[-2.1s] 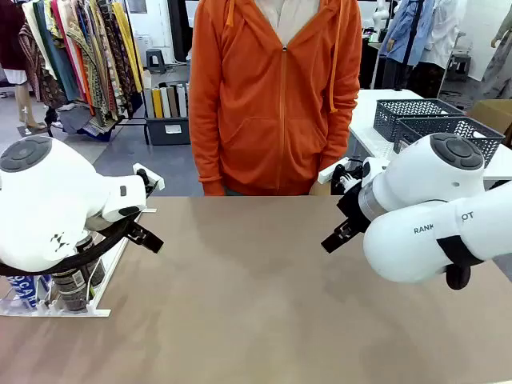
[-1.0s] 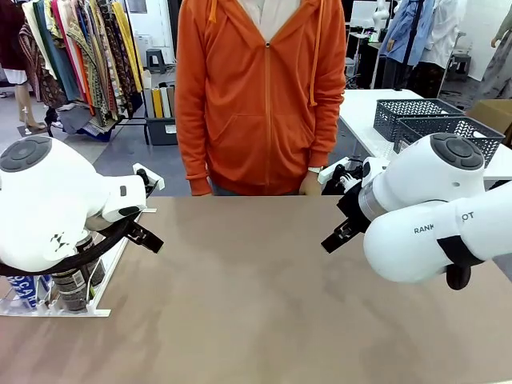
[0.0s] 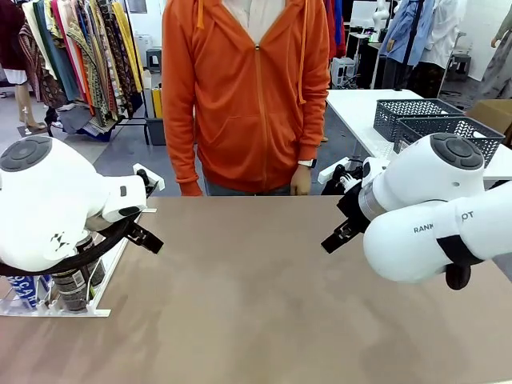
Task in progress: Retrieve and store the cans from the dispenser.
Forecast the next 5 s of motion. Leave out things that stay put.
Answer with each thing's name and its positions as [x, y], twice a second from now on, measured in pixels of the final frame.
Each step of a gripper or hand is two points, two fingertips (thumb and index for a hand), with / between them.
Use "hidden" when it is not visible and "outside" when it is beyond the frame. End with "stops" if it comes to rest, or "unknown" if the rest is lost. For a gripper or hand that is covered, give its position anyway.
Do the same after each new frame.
dark perforated plastic basket: [448, 143] [448, 143] [448, 143] [449, 144] [454, 165] [444, 191] [425, 212] [405, 233] [402, 237] stops
hand on the left: outside outside [366, 190]/[362, 199] [419, 149]/[425, 156] [415, 149]/[422, 158] [370, 165]/[372, 176] [312, 181]/[310, 192] [253, 198]/[248, 207] outside outside outside
hand on the right: [292, 193]/[298, 198] [323, 182]/[327, 188] [384, 146]/[382, 158] [393, 125]/[398, 131] [414, 130]/[426, 130] [399, 148]/[411, 149] [356, 167]/[364, 171] [312, 186]/[317, 194] [307, 193]/[312, 203] [327, 195]/[333, 204] [338, 196]/[344, 205]
robot's left gripper: [159, 251]/[132, 234] [149, 246]/[129, 242] outside outside outside outside outside outside [22, 260]/outside [42, 254]/outside [44, 254]/outside
robot's right gripper: [353, 231]/[327, 250] [358, 242]/[332, 235] [485, 179]/[494, 141] outside outside stops

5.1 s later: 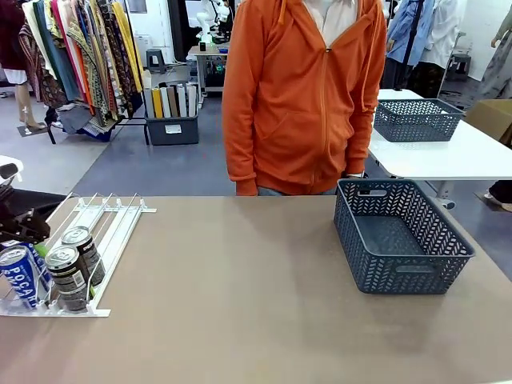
blue Pocari Sweat can: [22, 278] [22, 278] [22, 278] [16, 270] hidden hidden hidden [163, 185] [208, 228] [254, 273] [258, 284]
blue Pocari Sweat can: [28, 261] [28, 262] [28, 262] [27, 262] [21, 270] [15, 280] stops
hand on the right: [340, 197]/[346, 206] [332, 199]/[338, 208] [316, 200]/[322, 209] [309, 199]/[315, 209] [312, 199]/[318, 208] stops
robot's left gripper: [43, 255]/outside [41, 258]/outside [35, 263]/[4, 271] [31, 256]/outside outside outside outside [129, 163]/[106, 163] [262, 224]/[239, 212] [267, 273]/[248, 257] [271, 283]/[252, 267]

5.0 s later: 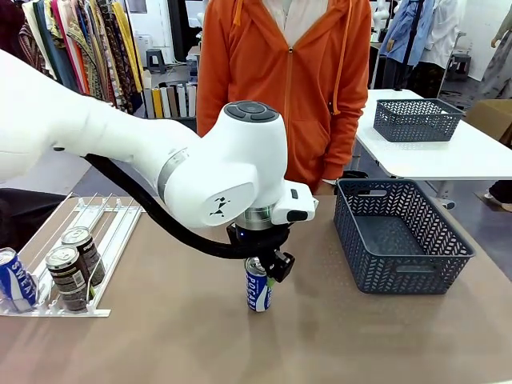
blue Pocari Sweat can: [258, 284] [257, 284] [256, 284] [256, 284] [267, 277] [299, 258] [336, 239] [374, 220] [389, 213] stops
hand on the left: outside outside outside [270, 208]/[260, 216] [279, 240]/[263, 252] [289, 228]/[277, 242] [285, 210]/[273, 218] [281, 191]/[269, 194] [265, 193]/[255, 198] [246, 207]/[239, 216] outside
hand on the right: [314, 198]/[320, 208] [314, 198]/[320, 208] [314, 198]/[320, 208] [316, 196]/[321, 206] [316, 193]/[322, 202] [320, 192]/[325, 201] [327, 194]/[332, 202] [334, 195]/[340, 204] outside outside outside
robot's left gripper: [271, 283]/[252, 267] [275, 281]/[248, 259] [258, 236]/[223, 217] [92, 211]/[78, 210] outside/[4, 206] outside/[1, 202] outside/[3, 204] outside outside [5, 226]/outside [31, 245]/outside

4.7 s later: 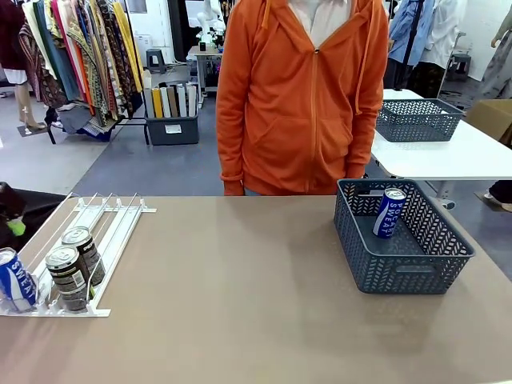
hand on the right: outside outside outside [326, 198]/[332, 208] [322, 198]/[328, 208] [316, 198]/[322, 207] stops
robot's left gripper: [18, 231]/outside [32, 255]/outside [31, 265]/outside [30, 267]/outside [23, 272]/outside [22, 270]/outside [20, 270]/outside [27, 262]/outside outside outside [24, 256]/outside

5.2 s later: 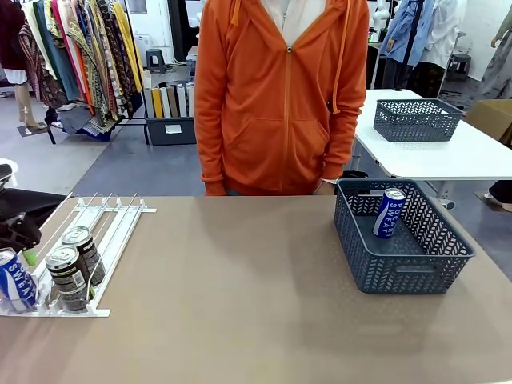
blue Pocari Sweat can: [14, 280] [14, 280] [14, 280] [14, 280] hidden hidden hidden [30, 200] [162, 167] [227, 226] [240, 267]
robot's left gripper: [31, 263]/outside [30, 265]/outside [29, 264]/outside [20, 266]/outside [19, 259]/outside outside outside outside [186, 157]/[161, 156] [237, 226]/[217, 217] [247, 267]/[230, 254]

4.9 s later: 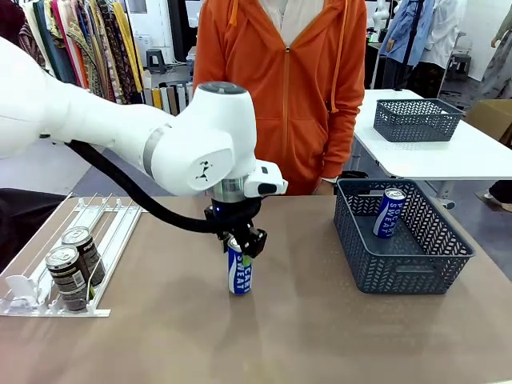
blue Pocari Sweat can: [240, 266] [242, 270] [242, 269] [247, 264] [271, 243] [329, 209] [362, 210] stops
hand on the left: outside outside outside [253, 181]/[250, 190] [276, 200]/[266, 214] [330, 187]/[332, 195] [347, 192]/[359, 201] [261, 194]/[261, 200] [238, 205]/[232, 212] [266, 199]/[260, 205] [313, 182]/[306, 198]
hand on the right: [312, 198]/[318, 207] [312, 198]/[318, 207] [312, 197]/[319, 207] [313, 196]/[320, 206] [316, 193]/[322, 202] [322, 192]/[328, 200] [330, 191]/[334, 200] outside outside [339, 196]/[345, 205] [381, 182]/[399, 194]
robot's left gripper: [246, 260]/[229, 248] [248, 268]/[230, 254] [255, 245]/[225, 226] [168, 158]/[146, 165] [46, 136]/[44, 173] [4, 162]/[16, 203] [12, 155]/[22, 196] [13, 156]/[22, 197] [50, 174]/[20, 199] [48, 214]/outside [55, 219]/[9, 218]

